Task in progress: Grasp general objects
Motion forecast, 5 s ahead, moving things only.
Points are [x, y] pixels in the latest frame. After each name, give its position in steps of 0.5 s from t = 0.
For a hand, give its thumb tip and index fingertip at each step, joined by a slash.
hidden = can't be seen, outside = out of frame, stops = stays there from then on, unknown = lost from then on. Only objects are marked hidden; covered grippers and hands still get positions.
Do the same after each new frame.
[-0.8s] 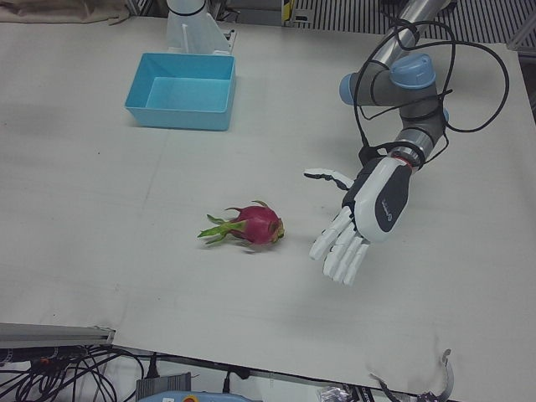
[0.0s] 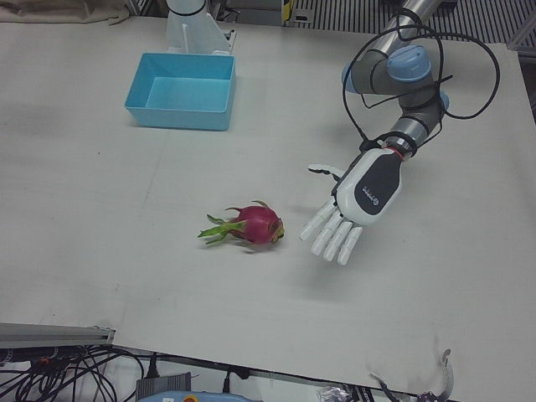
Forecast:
pink dragon fruit: [248, 225] [248, 225] [247, 225] [246, 226] [244, 227] [240, 226] [232, 224] [231, 224] [231, 224] [233, 223] [235, 222]
white five-fingered robot hand: [310, 168]/[302, 237] [273, 175]/[255, 235] [249, 179]/[223, 234] [247, 181]/[217, 232] [245, 183]/[211, 230] [237, 183]/[202, 229] [225, 180]/[189, 229] [225, 185]/[188, 233] [227, 191]/[189, 238] [226, 198]/[202, 236] [224, 205]/[217, 233]

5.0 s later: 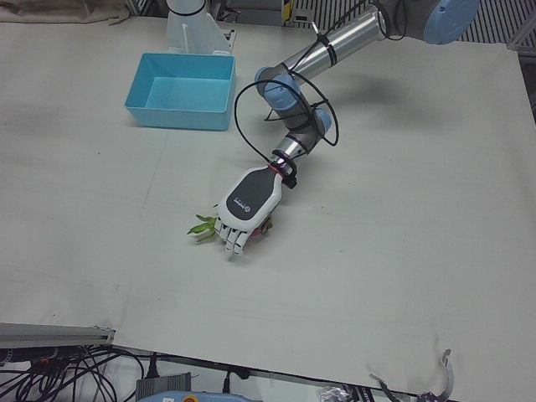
pink dragon fruit: [235, 222] [220, 213] [205, 204] [190, 182] [174, 149] [159, 115] [151, 89] [153, 69] [154, 49] [161, 43] [169, 38]
white five-fingered robot hand: [224, 205]/[218, 233] [206, 196]/[204, 225] [187, 187]/[190, 217] [170, 166]/[175, 195] [154, 136]/[159, 161] [139, 106]/[143, 127] [132, 80]/[135, 99] [134, 61]/[137, 79] [136, 41]/[138, 58] [148, 26]/[144, 50] [162, 12]/[152, 44]

